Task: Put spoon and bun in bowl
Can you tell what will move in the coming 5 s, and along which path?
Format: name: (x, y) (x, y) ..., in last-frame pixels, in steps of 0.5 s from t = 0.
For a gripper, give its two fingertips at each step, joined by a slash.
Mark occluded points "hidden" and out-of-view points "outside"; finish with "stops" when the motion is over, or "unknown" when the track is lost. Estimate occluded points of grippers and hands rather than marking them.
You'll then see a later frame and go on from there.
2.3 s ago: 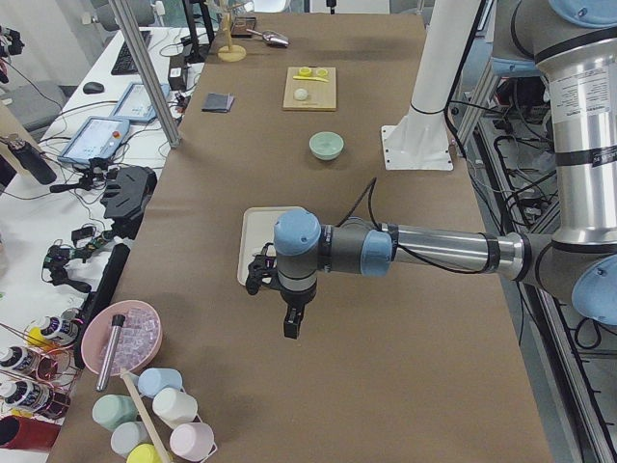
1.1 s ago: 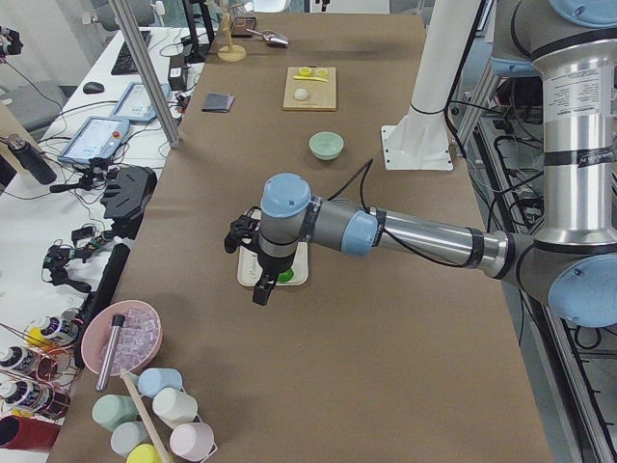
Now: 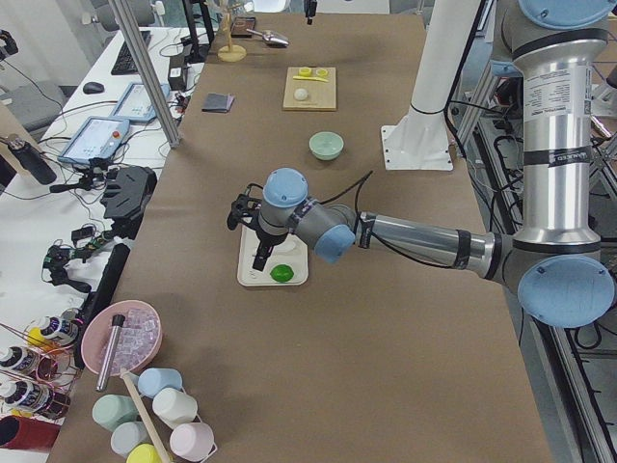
white spoon: (271, 252) (271, 252) (271, 252) (271, 252) (271, 252) (271, 252) (271, 244) (271, 231) (277, 207) (295, 165) (307, 148)
robot's left gripper: (260, 265)/(271, 237) (264, 257)/(270, 231) (261, 252)/(265, 228) (258, 257)/(262, 237) (263, 256)/(266, 240) (265, 256)/(267, 244) (266, 255)/(267, 247) (265, 242)/(265, 238) (272, 210)/(272, 205) (293, 168)/(293, 164) (309, 141)/(308, 137)
robot's right gripper: (309, 26)/(307, 19) (305, 51)/(306, 44) (305, 60)/(307, 51) (305, 60)/(307, 52) (305, 60)/(307, 52) (305, 60)/(307, 52) (305, 60)/(307, 52) (305, 60)/(307, 52) (305, 61)/(307, 52) (305, 67)/(308, 59) (307, 70)/(310, 61)

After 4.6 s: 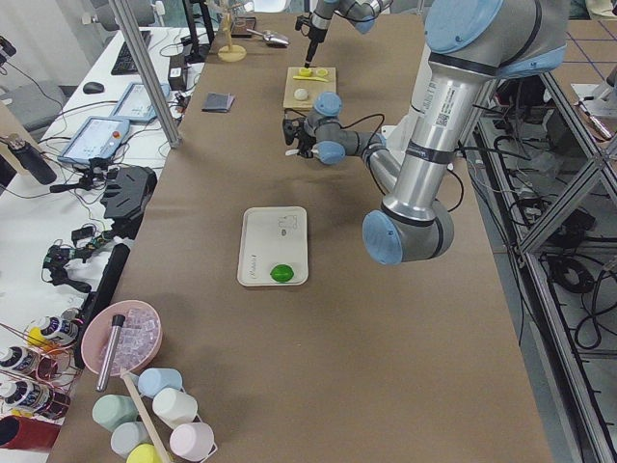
white spoon: (301, 152) (310, 147) (318, 141) hidden hidden hidden hidden hidden (316, 146) stops
white bun: (301, 94) (301, 94) (301, 94) (301, 94) (301, 94) (301, 94) (301, 94) (301, 94) (301, 94) (310, 106) (319, 117)
robot's left gripper: (299, 156)/(298, 152) (311, 141)/(309, 137) (318, 142)/(317, 138) (319, 144)/(318, 137) (312, 161)/(312, 141) (289, 203)/(295, 182) (282, 219)/(291, 197) stops
robot's right gripper: (306, 68)/(309, 60) (307, 70)/(310, 61) (307, 69)/(310, 61) (307, 70)/(310, 61) (306, 73)/(309, 64) (308, 87)/(310, 76) (305, 97)/(306, 87) (302, 97)/(302, 88) (301, 96)/(301, 93) (299, 101)/(299, 98) (313, 117)/(314, 116)

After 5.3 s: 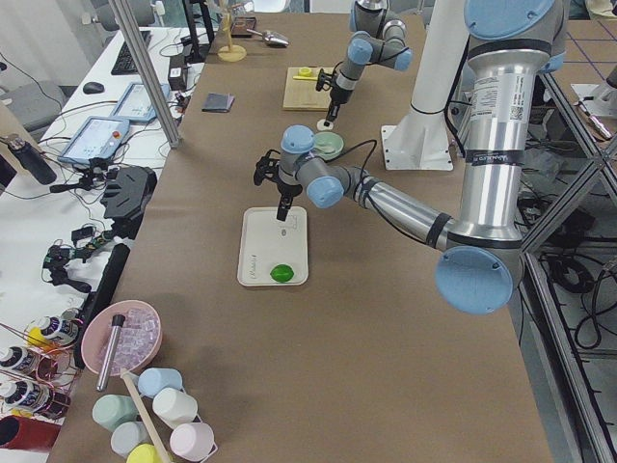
white bun: (325, 124) (332, 132) (333, 144) stops
robot's left gripper: (282, 220)/(290, 198) (282, 220)/(290, 198) (281, 221)/(289, 199) (282, 223)/(290, 200) (271, 248)/(283, 224) (268, 298)/(284, 270) (287, 330)/(299, 297) (292, 336)/(303, 303) stops
robot's right gripper: (325, 127)/(326, 125) (333, 135)/(333, 133) (334, 138)/(335, 129) (324, 129)/(326, 117) (304, 101)/(303, 88) (297, 63)/(294, 52) (304, 23)/(300, 13) outside outside outside (321, 6)/outside

